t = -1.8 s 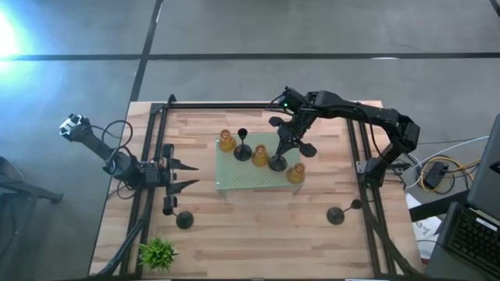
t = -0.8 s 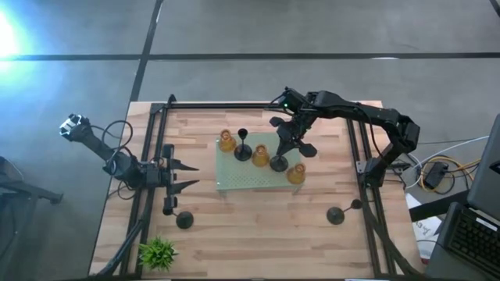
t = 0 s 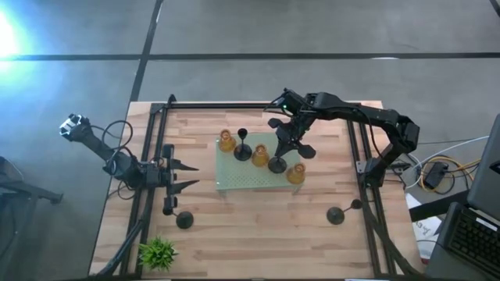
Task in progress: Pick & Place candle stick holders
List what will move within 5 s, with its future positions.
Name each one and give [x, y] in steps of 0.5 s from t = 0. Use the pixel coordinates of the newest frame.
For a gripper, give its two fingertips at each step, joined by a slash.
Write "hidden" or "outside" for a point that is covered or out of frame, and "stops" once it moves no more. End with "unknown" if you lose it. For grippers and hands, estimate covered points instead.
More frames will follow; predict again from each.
robot's right gripper: [276, 156]/[276, 156] [276, 156]/[276, 156] [276, 157]/[275, 155] [276, 158]/[273, 154] [278, 159]/[273, 154] [279, 162]/[274, 156] [281, 162]/[276, 156] [286, 153]/[281, 147] [301, 137]/[299, 135] [313, 146]/[313, 146] [315, 174]/[315, 174]

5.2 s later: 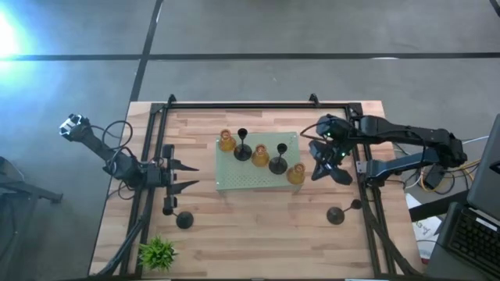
robot's right gripper: [312, 179]/[312, 179] [308, 178]/[308, 178] [303, 177]/[303, 177] [305, 177]/[305, 177] [328, 155]/[328, 155] [353, 167]/[353, 167] [360, 183]/[360, 183] [356, 190]/[356, 190] [359, 199]/[359, 199] [365, 212]/[365, 212] [360, 221]/[360, 221]

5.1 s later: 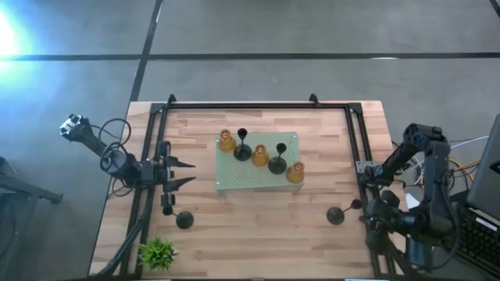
tall black candlestick holder: [342, 212] [342, 212] [342, 212] [341, 208] [340, 205] [334, 168] [331, 133] [314, 132] [298, 130] [287, 130] [286, 131]
robot's right gripper: [360, 220]/[360, 220] [355, 219]/[358, 213] [349, 213]/[354, 205] [343, 209]/[347, 203] [343, 198]/[343, 197] [340, 161]/[340, 160] [338, 127]/[338, 127] [313, 116]/[313, 116] [292, 116]/[292, 116] [286, 121]/[286, 120] [285, 119]/[285, 119]

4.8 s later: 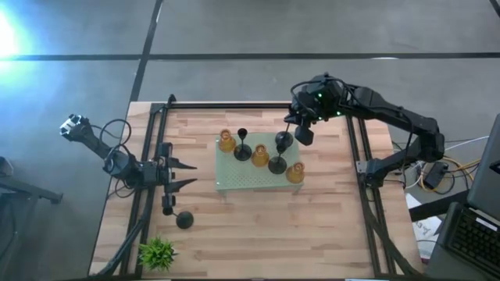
robot's left gripper: [196, 168]/[196, 178] [196, 168]/[197, 179] [196, 168]/[197, 179] [196, 168]/[197, 179] [196, 168]/[197, 179] [196, 169]/[197, 179] [196, 169]/[196, 179] [195, 168]/[195, 178] [194, 169]/[194, 179] [184, 165]/[184, 174] [179, 170]/[178, 178]
robot's right gripper: [285, 120]/[285, 120] [284, 120]/[284, 120] [283, 120]/[283, 119] [284, 122]/[285, 118] [290, 128]/[292, 119] [314, 135]/[315, 128] [318, 153]/[318, 153] [314, 150]/[314, 150] stops

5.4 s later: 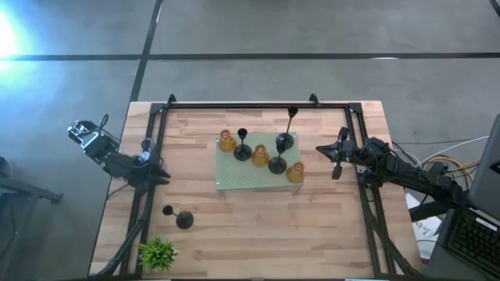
robot's left gripper: [171, 176]/[170, 182] [171, 193]/[170, 197] [165, 197]/[164, 200] [160, 198]/[156, 202] [149, 213]/[143, 219] [143, 187]/[140, 195] [165, 174]/[164, 181] [169, 183]/[167, 188] [160, 185]/[160, 185] [157, 195]/[157, 195] [154, 204]/[154, 205]

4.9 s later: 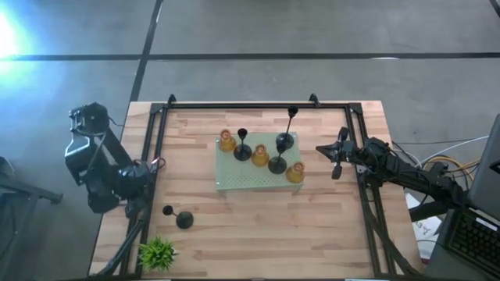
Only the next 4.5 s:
robot's left gripper: [154, 202]/[154, 203] [152, 209]/[152, 209] [161, 201]/[161, 201] [149, 148]/[149, 149] [136, 183]/[136, 183] [155, 207]/[155, 207] [160, 216]/[160, 216] [162, 214]/[162, 214] [167, 211]/[167, 212] [173, 204]/[171, 207]

